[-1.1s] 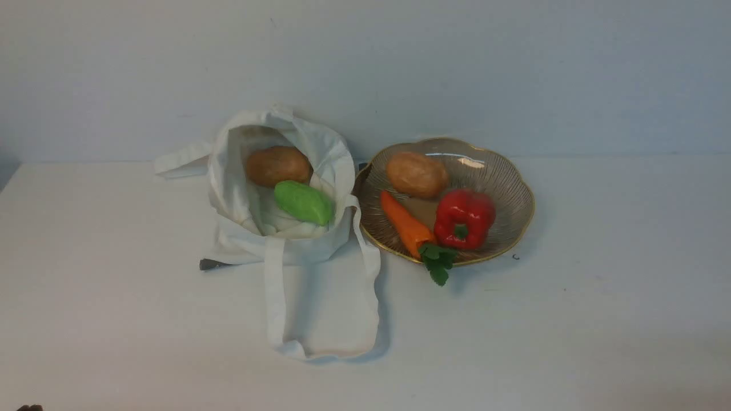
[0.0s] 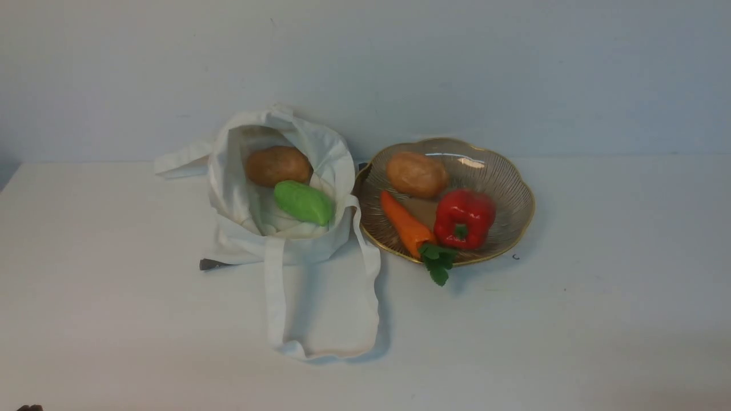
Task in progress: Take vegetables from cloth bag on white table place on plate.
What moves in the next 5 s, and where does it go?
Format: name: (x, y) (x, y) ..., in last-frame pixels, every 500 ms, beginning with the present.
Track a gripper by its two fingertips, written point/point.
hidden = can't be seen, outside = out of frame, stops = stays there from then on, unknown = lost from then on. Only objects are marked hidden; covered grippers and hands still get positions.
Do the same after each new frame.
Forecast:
green gourd: (304, 202) (304, 202) (304, 202) (304, 202) (304, 202) (304, 202) (303, 202) (303, 203) (296, 212) (322, 140) (400, 185)
robot's left gripper: outside outside outside (100, 369)/(100, 369) (210, 274)/(210, 274) (287, 202)/(287, 202) (297, 205)/(327, 188) (289, 220)/(320, 192) (290, 221)/(312, 204) (280, 120)/(314, 109) (391, 185)/(421, 180)

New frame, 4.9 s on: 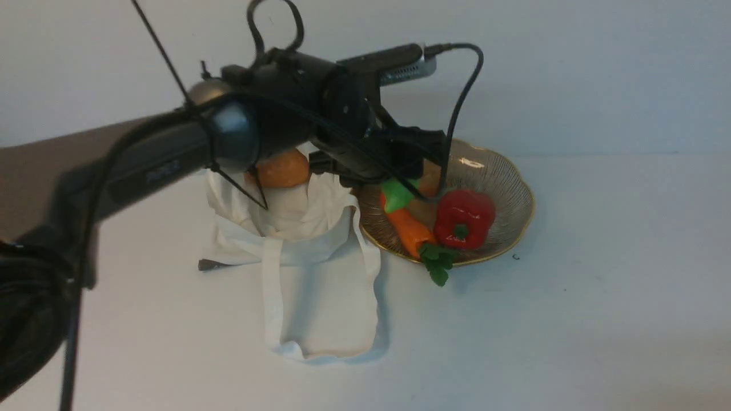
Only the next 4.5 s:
green gourd: (396, 182) (412, 200) (385, 209) stops
robot's left gripper: (387, 177)/(419, 172) (401, 195)/(441, 191) (333, 107)/(353, 110) (187, 160)/(187, 160) outside outside outside outside stops

